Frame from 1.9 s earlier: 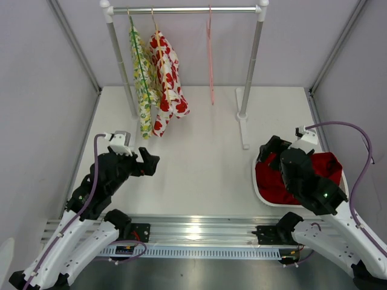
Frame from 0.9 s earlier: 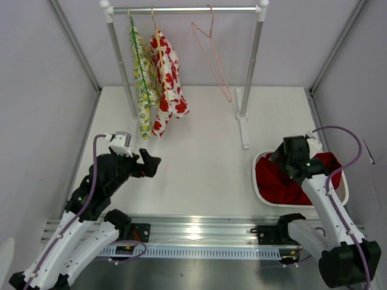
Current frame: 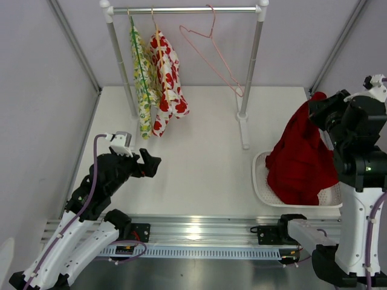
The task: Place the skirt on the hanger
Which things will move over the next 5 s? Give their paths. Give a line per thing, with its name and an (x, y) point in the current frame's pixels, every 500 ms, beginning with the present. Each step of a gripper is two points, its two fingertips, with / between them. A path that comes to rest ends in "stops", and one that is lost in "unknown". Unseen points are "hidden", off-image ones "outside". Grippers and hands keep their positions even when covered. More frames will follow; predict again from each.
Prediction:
red skirt: (303, 156) (262, 148) (228, 175) (226, 175) (225, 175) (225, 174) (224, 172) (218, 162) (212, 148) (187, 159) (184, 175)
white perforated basket: (299, 179) (291, 178) (284, 178) (282, 177) (282, 177) (282, 177) (282, 176) (281, 173) (282, 169) stops
robot's left gripper: (140, 156)/(160, 158) (140, 156)/(160, 158) (142, 155)/(161, 159) (173, 163)/(189, 163) (202, 150)/(215, 151) (212, 149)/(222, 153) (219, 152)/(219, 152) (208, 129)/(208, 129) (190, 115)/(190, 115) (167, 111)/(167, 111) (178, 132)/(178, 132)
robot's right gripper: (311, 103)/(311, 103) (232, 82)/(232, 82) (195, 158)/(214, 153) (258, 138)/(276, 148) (286, 150)/(298, 165) (287, 152)/(298, 166) (291, 149)/(302, 164) (305, 146)/(315, 162) (311, 144)/(321, 159) (317, 143)/(327, 158) (305, 138)/(318, 150)

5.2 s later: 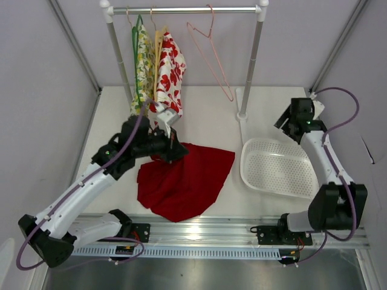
red skirt: (183, 179) (183, 182) (183, 182) (183, 182) (183, 182) (183, 182) (187, 180) (200, 171) (212, 158) (207, 162) (204, 162)
white perforated basket: (283, 169) (287, 168) (308, 167) stops
robot's left gripper: (188, 151)/(188, 151) (188, 189)/(189, 189) (187, 180)/(195, 183) (171, 164)/(182, 166) (153, 168)/(167, 169) (154, 156)/(168, 157) (157, 156)/(166, 158) (168, 156)/(168, 156) (170, 164)/(170, 164) (166, 174)/(176, 174) (175, 157)/(186, 161)
robot's right gripper: (282, 127)/(298, 137) (216, 161)/(232, 165) (238, 166)/(253, 172) (210, 179)/(227, 182) (192, 197)/(210, 198) (192, 196)/(208, 198) (199, 195)/(204, 196) (236, 157)/(236, 157) (232, 136)/(232, 136) (225, 170)/(238, 170) (217, 172)/(235, 172)

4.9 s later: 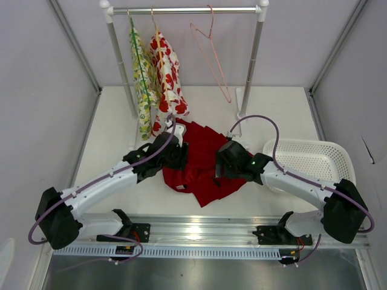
red skirt: (204, 162) (198, 159) (195, 155) stops
pink wire hanger: (211, 56) (210, 56) (210, 56) (211, 56) (211, 56) (210, 56) (210, 56) (209, 56) (207, 56) (203, 55) (207, 54)
robot's left gripper: (175, 157)/(186, 161) (175, 161)/(175, 161) (173, 161)/(183, 162) (173, 146)/(187, 149) (187, 69)/(211, 70) (193, 46)/(219, 44) (201, 42)/(221, 40) (206, 36)/(207, 36) (206, 34)/(206, 34) (189, 27)/(207, 26) (193, 31)/(215, 30)
robot's right gripper: (217, 172)/(234, 172) (223, 171)/(241, 174) (223, 163)/(241, 167) (227, 158)/(244, 162) (231, 150)/(249, 155) (233, 149)/(251, 154) (235, 149)/(254, 153) (238, 148)/(257, 152) stops

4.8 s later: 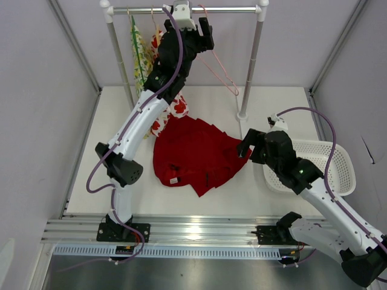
pink wire hanger: (207, 54) (208, 55) (204, 47) (202, 56) (194, 79) (168, 138) (156, 174) (158, 186) (168, 183) (171, 181) (174, 183)
robot's left gripper: (190, 29)/(211, 28) (203, 42)/(219, 40) (207, 36)/(207, 36) (205, 36)/(205, 36) (201, 69)/(201, 69) (170, 140)/(170, 140) (161, 170)/(161, 170) (164, 180)/(164, 180) (176, 178)/(176, 178) (179, 174)/(179, 174) (179, 176)/(179, 176)
robot's right gripper: (238, 146)/(256, 150) (236, 146)/(254, 150) (235, 148)/(253, 152) (236, 148)/(254, 152) (237, 150)/(255, 153) (225, 184)/(240, 184) (218, 181)/(227, 183) (221, 172)/(226, 173) (223, 158)/(228, 159) (218, 172)/(222, 172) (219, 176)/(221, 176)

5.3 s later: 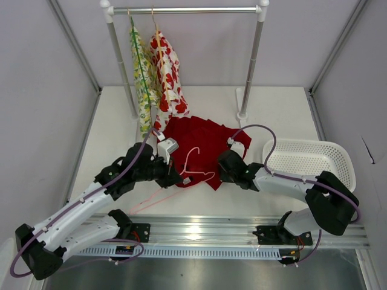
pink wire hanger: (177, 185) (181, 184) (185, 182) (189, 182) (195, 180) (201, 183) (203, 183) (202, 181) (202, 178) (204, 175) (206, 172)
robot's left gripper: (182, 179)/(182, 179) (186, 178)/(186, 178) (189, 176)/(189, 176) (193, 176)/(193, 176) (198, 174)/(198, 174) (200, 177)/(200, 177) (202, 178)/(202, 178) (202, 176)/(202, 176) (196, 171)/(200, 173) (187, 172)/(192, 174) (189, 174)/(189, 174)
robot's right gripper: (223, 174)/(223, 174) (225, 172)/(225, 172) (224, 170)/(224, 170) (222, 168)/(222, 168) (222, 169)/(222, 169) (223, 172)/(228, 172) (200, 163)/(213, 160) (196, 165)/(201, 163) (201, 161)/(201, 161) (204, 158)/(204, 158) (204, 157)/(205, 156)

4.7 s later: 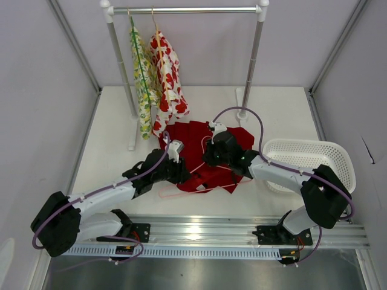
pink wire hanger: (206, 174) (207, 172) (206, 171) (206, 170) (207, 169) (209, 171) (210, 170) (209, 163) (210, 160) stops
robot's left gripper: (185, 173)/(191, 175) (189, 173)/(189, 173) (187, 171)/(187, 171) (188, 172)/(188, 172) (190, 171)/(190, 171) (187, 170)/(187, 170) (174, 155)/(185, 158) (170, 175)/(179, 176) (185, 188)/(195, 191) (191, 187)/(207, 190) (176, 181)/(176, 181)
robot's right gripper: (204, 157)/(205, 157) (205, 156)/(205, 156) (203, 157)/(213, 153) (199, 158)/(205, 155) (196, 158)/(200, 154) (199, 161)/(200, 160) (203, 159)/(203, 159) (202, 150)/(202, 150) (205, 142)/(205, 142) (206, 141)/(206, 141) (209, 142)/(209, 142)

